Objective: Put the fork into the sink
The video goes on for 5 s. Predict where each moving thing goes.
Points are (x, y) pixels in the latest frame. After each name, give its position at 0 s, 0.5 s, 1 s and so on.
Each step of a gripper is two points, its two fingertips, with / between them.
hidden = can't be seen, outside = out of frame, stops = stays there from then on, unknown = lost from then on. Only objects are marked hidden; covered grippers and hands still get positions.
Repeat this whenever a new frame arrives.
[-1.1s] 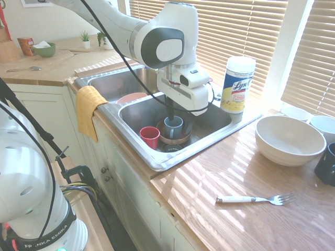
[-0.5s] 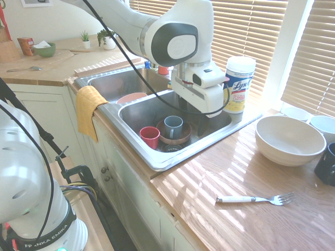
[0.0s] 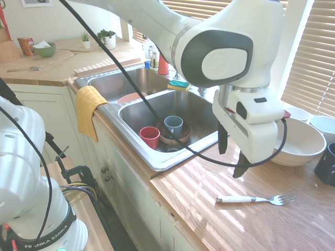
fork with white handle: (256, 199) (256, 199) (256, 199) (256, 199) (254, 193) (237, 161) (205, 109) (187, 109) (181, 127) (178, 141) (179, 146)
large white bowl: (290, 141) (290, 141) (290, 141) (290, 141) (290, 141) (287, 140) (281, 139) stops
gripper: (239, 178)/(225, 155) (246, 205)/(233, 179) (246, 210)/(233, 184) (242, 203)/(232, 183) (239, 196)/(235, 188) (242, 182)/(241, 181) (198, 111)/(197, 110) (183, 110)/(182, 110) (178, 129)/(177, 129) (175, 144)/(174, 144) (174, 149)/(174, 148)

